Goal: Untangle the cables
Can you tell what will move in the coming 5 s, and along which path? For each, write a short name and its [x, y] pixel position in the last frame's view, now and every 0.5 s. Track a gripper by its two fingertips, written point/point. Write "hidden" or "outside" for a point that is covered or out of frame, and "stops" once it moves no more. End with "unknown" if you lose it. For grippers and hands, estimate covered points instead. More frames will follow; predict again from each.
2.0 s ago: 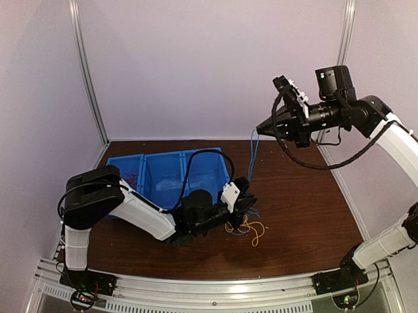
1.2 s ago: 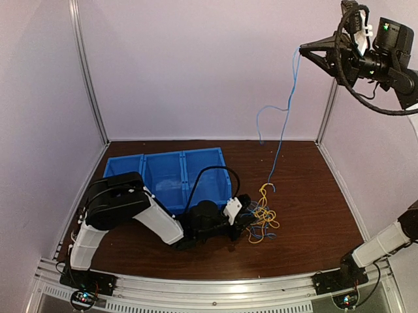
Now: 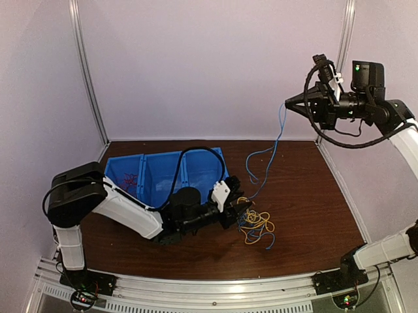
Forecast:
blue cable: [270, 151] [272, 144] [274, 142] [274, 143] [275, 143] [275, 143] [272, 137] [269, 129] [261, 128] [242, 140] [224, 151]
blue cable: [259, 231] [260, 231] [260, 232] [261, 232] [261, 232] [261, 233] [262, 235] [262, 238] stops
yellow cable: [256, 222] [259, 222] [259, 221] [259, 221] [259, 222] [259, 223] [257, 227] [254, 231] [252, 234] stops
robot's left gripper: [243, 193]/[251, 203] [245, 199]/[249, 204] [245, 208]/[246, 209] [228, 211]/[234, 220] [251, 191]/[257, 199] [253, 202]/[253, 202] [247, 224]/[247, 224] [238, 219]/[245, 229] [211, 215]/[220, 226] [181, 209]/[193, 219] [161, 209]/[174, 215]
robot's right gripper: [286, 104]/[286, 104] [294, 95]/[294, 95] [298, 88]/[298, 88] [298, 89]/[298, 89] [297, 91]/[297, 91] [299, 90]/[299, 90] [328, 33]/[328, 33] [291, 76]/[291, 76] [279, 77]/[279, 77] [251, 87]/[251, 87] [229, 100]/[229, 100]

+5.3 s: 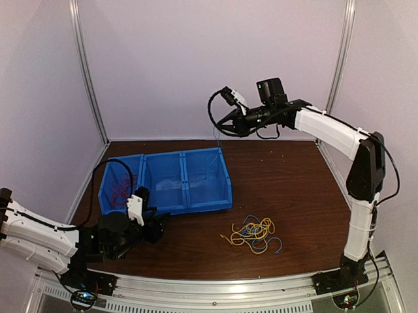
blue cable: [212, 159] [206, 179] [206, 183] [206, 187] stops
blue cable: [263, 239] [263, 239] [263, 239] [263, 239] [263, 239] [263, 239] [263, 239] [263, 239] [263, 239] [260, 233] [257, 225]
robot's left gripper: [156, 208]/[169, 214] [155, 209]/[168, 214] [157, 211]/[170, 217] [194, 214]/[204, 225] [229, 213]/[237, 226] [223, 213]/[232, 224] [221, 210]/[230, 222] [209, 217]/[218, 228] [207, 217]/[216, 227] [207, 215]/[217, 226] [225, 205]/[236, 221]
robot's right gripper: [218, 126]/[218, 126] [210, 154]/[210, 153] [214, 170]/[216, 164] [254, 178]/[257, 170] [282, 217]/[283, 206] [281, 243]/[280, 231] [280, 234]/[277, 224] [284, 241]/[279, 233] [281, 250]/[275, 241] [270, 246]/[270, 246] [257, 209]/[257, 209]

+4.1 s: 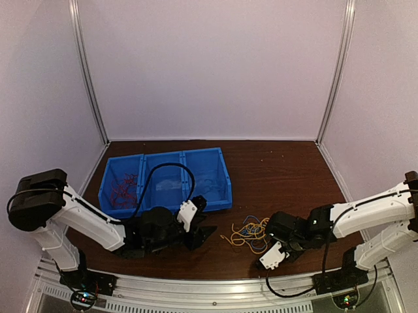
blue cable: [263, 239] [260, 231] [257, 222] [259, 206] [277, 170] [291, 145] [278, 175] [283, 221] stops
blue cable: [251, 230] [251, 229] [251, 229] [253, 229] [259, 233] [256, 232] [245, 234] stops
yellow cable: [252, 234] [252, 233] [252, 232] [256, 233] [260, 238] [252, 241] [236, 249] [234, 251] [234, 252] [234, 252] [242, 248]
robot's left gripper: [206, 217]/[216, 227] [210, 215]/[219, 227] [232, 206]/[244, 222] [268, 209]/[271, 213] [267, 221]/[268, 222] [263, 218]/[263, 218] [244, 225]/[245, 226] [247, 232]/[248, 234] [247, 234]/[248, 236] [247, 233]/[248, 236] [250, 230]/[252, 233]
robot's right gripper: [279, 251]/[274, 243] [261, 236]/[260, 236] [258, 206]/[258, 205] [257, 178]/[257, 177] [289, 91]/[289, 90] [324, 38]/[324, 38] [309, 126]/[309, 126] [302, 201]/[307, 184] [273, 230]/[269, 209] [261, 231]/[258, 219] [259, 217]/[259, 217]

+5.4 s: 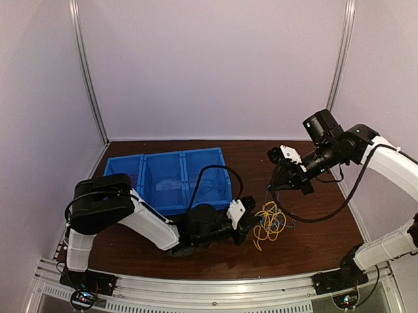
blue cable: [274, 212] [274, 178] [295, 138] [289, 102] [277, 168] [274, 175] [272, 180] [276, 164] [281, 146] [286, 128] [282, 122]
blue cable: [271, 222] [265, 217] [261, 197] [272, 160] [275, 204] [266, 214] [257, 223] [251, 227] [244, 230] [238, 234] [225, 242]
yellow cable: [269, 222] [261, 221] [264, 192] [256, 170] [262, 205] [260, 211] [258, 216] [251, 221] [243, 225] [235, 230] [224, 235]
robot's left gripper: [261, 218]/[261, 218] [251, 227]/[251, 227] [219, 236]/[219, 236] [192, 246]/[193, 246] [184, 233]/[193, 243] [233, 209]/[242, 221] [245, 206]/[254, 216] [252, 209]/[252, 210] [237, 226]/[237, 227] [223, 227]/[224, 227] [203, 229]/[211, 239]
robot's right gripper: [269, 189]/[268, 189] [285, 143]/[285, 143] [309, 89]/[309, 89] [316, 53]/[316, 52] [280, 130]/[280, 130] [274, 155]/[274, 155] [277, 154]/[277, 153] [278, 153]/[278, 153] [319, 61]/[319, 61] [302, 81]/[302, 81] [282, 84]/[282, 84]

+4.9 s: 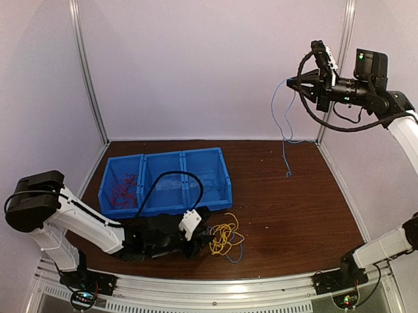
blue cable: [287, 122] [245, 122] [227, 129] [221, 123] [213, 130] [206, 148] [205, 171] [205, 179] stops
robot's left gripper: [207, 228]/[214, 237] [179, 228]/[189, 237] [170, 226]/[180, 234] [168, 225]/[178, 232] [168, 226]/[178, 233] [167, 226]/[178, 233] [166, 227]/[176, 234] [166, 227]/[176, 234] [166, 228]/[176, 235] [171, 226]/[182, 234] [179, 224]/[190, 232]
robot's right gripper: [287, 83]/[287, 83] [252, 81]/[252, 81] [225, 96]/[225, 96] [222, 77]/[222, 76] [214, 83]/[214, 83] [202, 109]/[202, 109] [202, 144]/[202, 144] [203, 167]/[203, 167] [203, 176]/[206, 170] [223, 169]/[227, 157] [251, 245]/[249, 237]

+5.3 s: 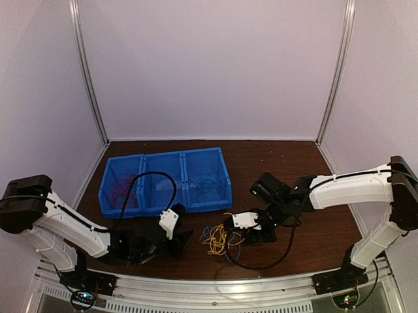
robot's left gripper: [182, 224]/[192, 232] [177, 222]/[188, 230] [171, 223]/[182, 230] [170, 224]/[181, 230] [167, 224]/[178, 231] [167, 224]/[178, 231] [169, 223]/[180, 230] [178, 217]/[189, 225] stops
robot's right gripper: [244, 244]/[243, 238] [231, 235]/[229, 228] [234, 239]/[231, 231] [236, 237]/[234, 232] [234, 242]/[232, 236] [232, 241]/[229, 234] [230, 238]/[230, 238] [231, 230]/[231, 228] [241, 232]/[240, 224] [231, 232]/[230, 225] [231, 231]/[231, 228]

